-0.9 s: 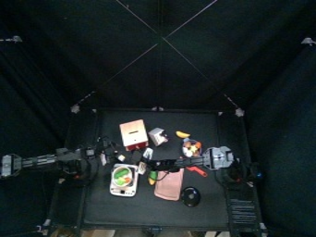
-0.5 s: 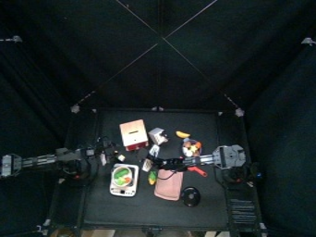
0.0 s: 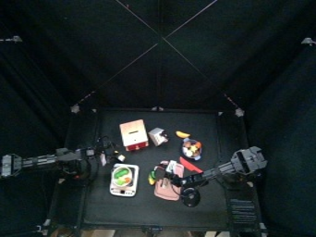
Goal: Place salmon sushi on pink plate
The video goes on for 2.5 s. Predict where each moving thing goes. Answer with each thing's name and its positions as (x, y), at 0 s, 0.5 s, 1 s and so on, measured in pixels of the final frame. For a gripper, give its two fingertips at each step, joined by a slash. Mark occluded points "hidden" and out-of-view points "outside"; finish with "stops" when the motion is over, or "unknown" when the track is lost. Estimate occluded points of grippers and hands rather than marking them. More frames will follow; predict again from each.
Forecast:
robot's right gripper: (156, 174)/(158, 166) (164, 179)/(167, 171) (166, 181)/(169, 172) (165, 183)/(169, 172) (165, 185)/(169, 174) (165, 189)/(169, 177)

